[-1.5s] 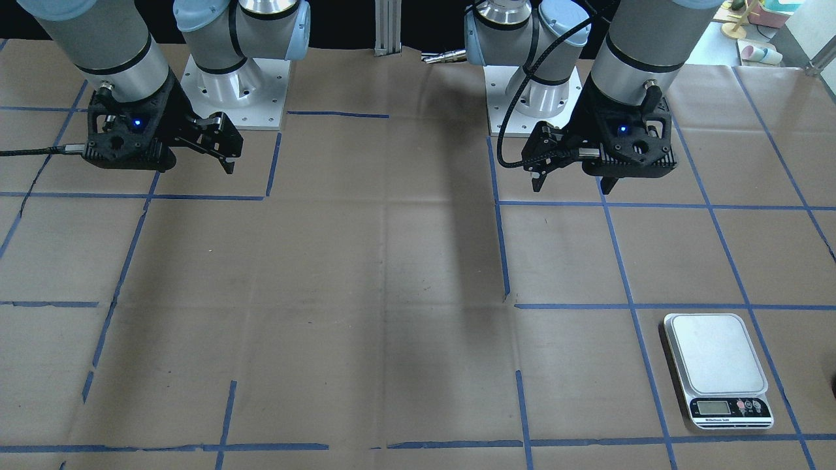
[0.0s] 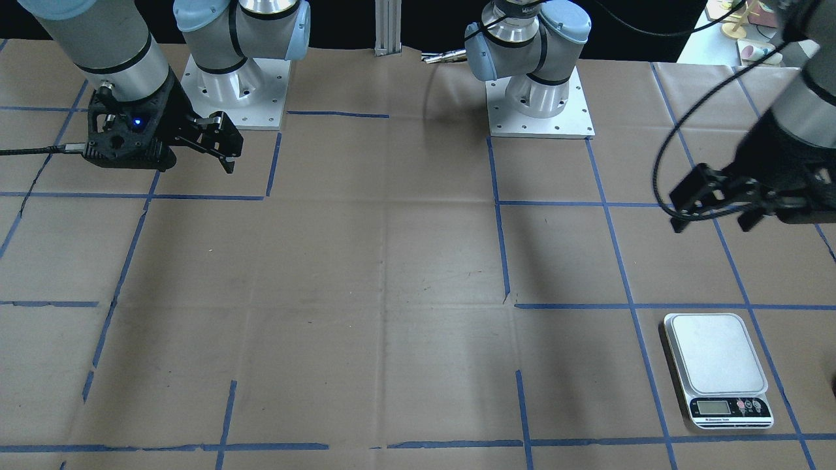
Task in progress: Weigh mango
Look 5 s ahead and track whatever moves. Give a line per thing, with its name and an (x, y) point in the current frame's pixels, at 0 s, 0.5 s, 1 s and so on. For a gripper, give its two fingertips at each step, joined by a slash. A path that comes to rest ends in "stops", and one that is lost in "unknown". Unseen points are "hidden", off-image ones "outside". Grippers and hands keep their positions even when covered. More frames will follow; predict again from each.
red-yellow mango: hidden hidden hidden hidden hidden hidden hidden hidden hidden (813, 298) (788, 316)
robot's left gripper: (734, 227)/(672, 228) outside outside outside outside outside outside/(832, 394) outside outside (816, 290)/(787, 293) (759, 325)/(729, 329)

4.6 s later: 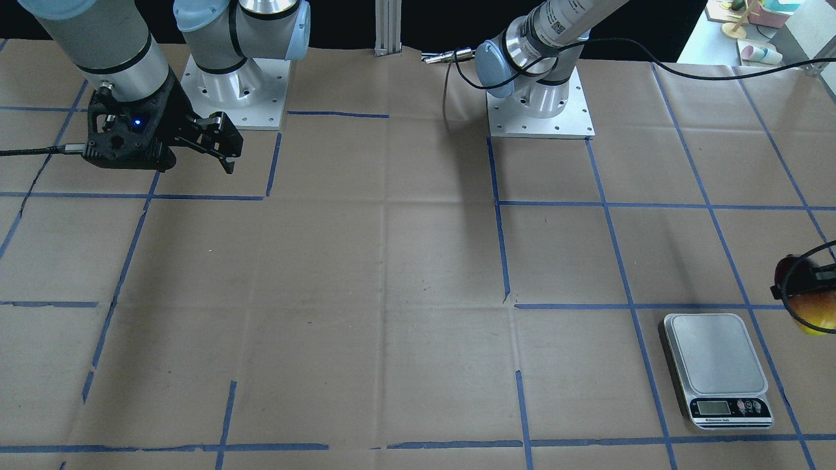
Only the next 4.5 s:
red-yellow mango: (813, 298) (783, 320) (754, 343) (740, 354) stops
robot's left gripper: (804, 293)/(774, 295) (752, 333)/(722, 336) (733, 351)/(703, 354) (764, 349)/(721, 354) (789, 302)/(738, 311) (722, 241)/(668, 253) (642, 209)/(585, 219) (596, 202)/(539, 212) (582, 193)/(523, 195) (590, 190)/(530, 189)

